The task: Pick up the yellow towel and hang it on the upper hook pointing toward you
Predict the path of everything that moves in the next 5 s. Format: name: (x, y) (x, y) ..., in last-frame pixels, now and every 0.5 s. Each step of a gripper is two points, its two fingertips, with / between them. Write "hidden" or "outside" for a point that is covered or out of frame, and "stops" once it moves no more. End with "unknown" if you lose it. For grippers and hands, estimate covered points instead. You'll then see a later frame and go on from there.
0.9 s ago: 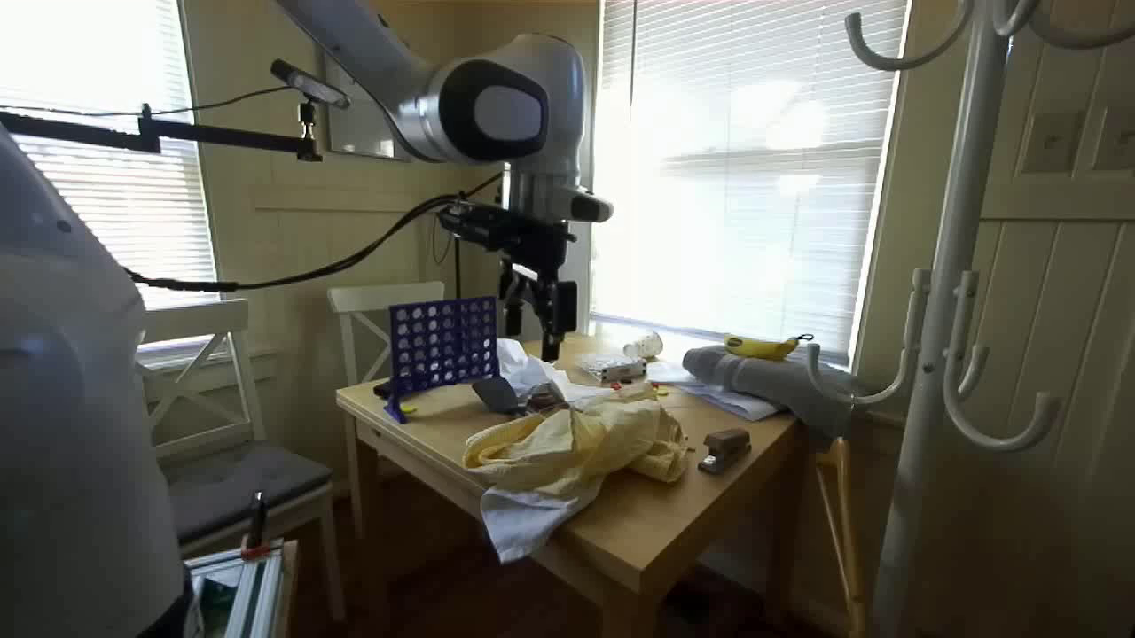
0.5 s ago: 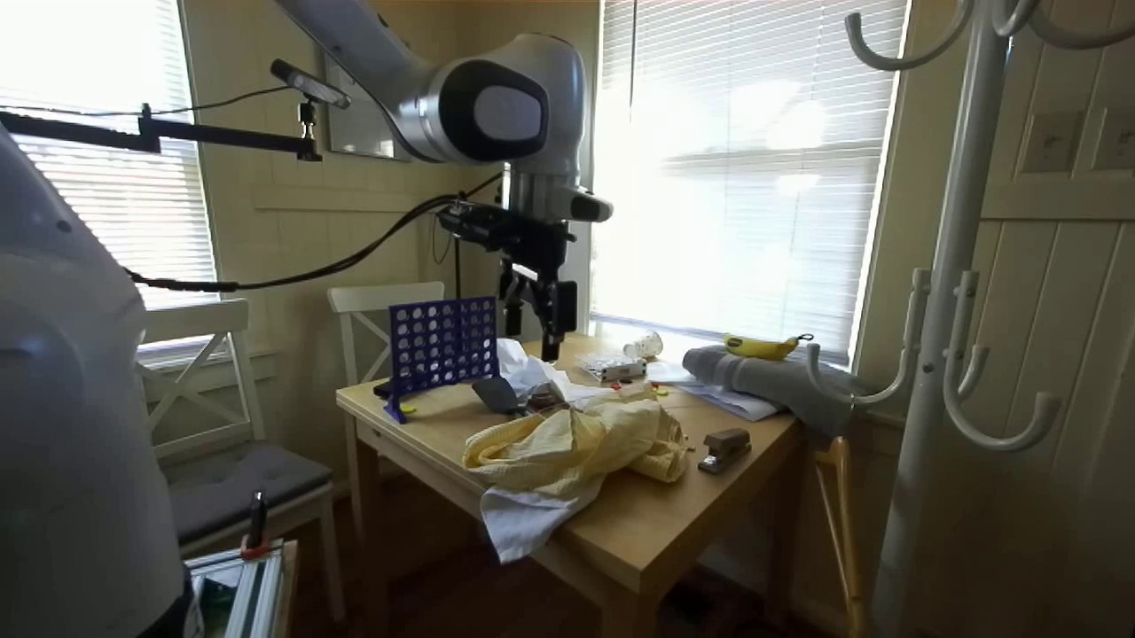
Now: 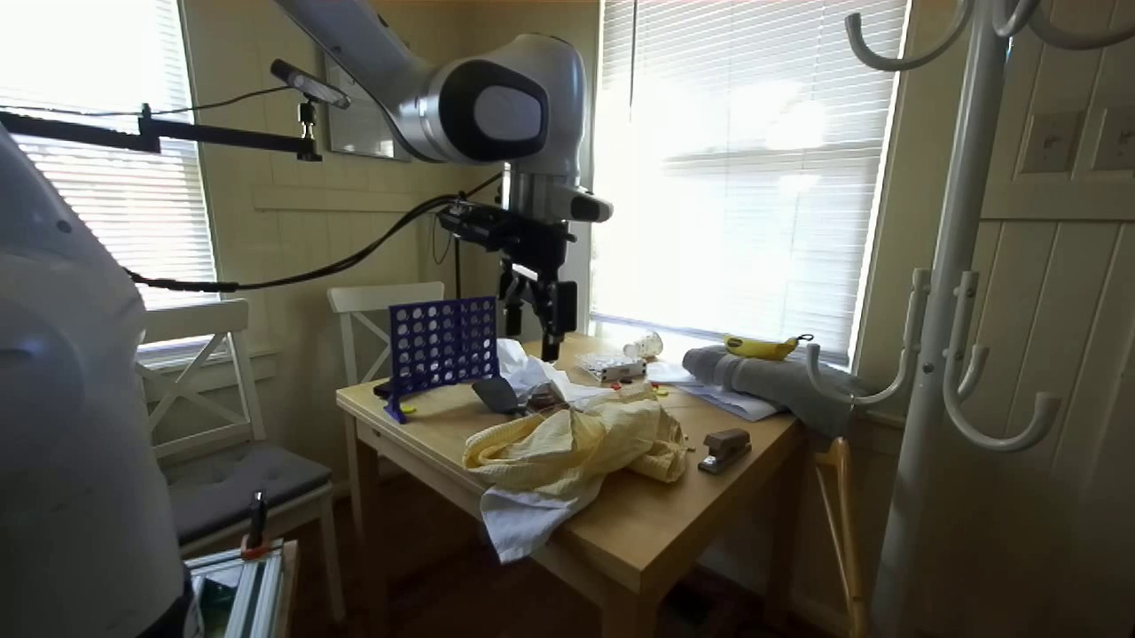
gripper: (551, 359)/(517, 337) (551, 359)/(517, 337) (551, 359)/(517, 337) (551, 359)/(517, 337) (551, 359)/(517, 337) (551, 359)/(517, 337) (557, 372)/(514, 351) (595, 398)/(546, 382) (596, 421)/(548, 406) (597, 418)/(549, 404) (578, 416)/(528, 405)

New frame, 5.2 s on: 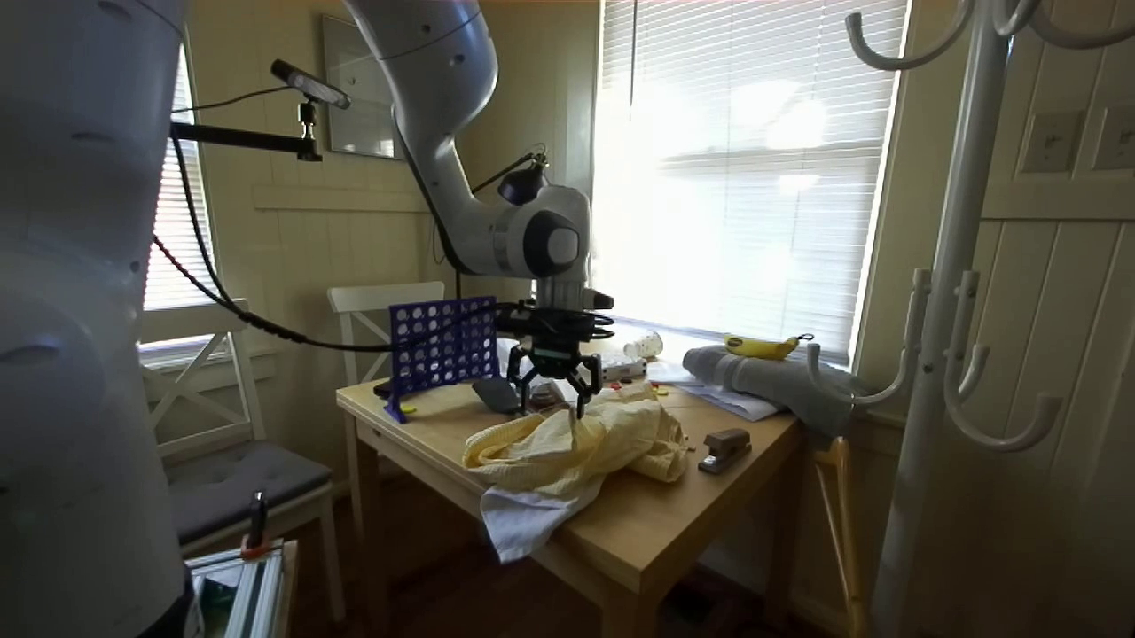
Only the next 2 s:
gripper: (579, 416)/(529, 409) (583, 421)/(540, 416) (571, 425)/(554, 423) (570, 420)/(569, 420) (643, 347)/(642, 347)

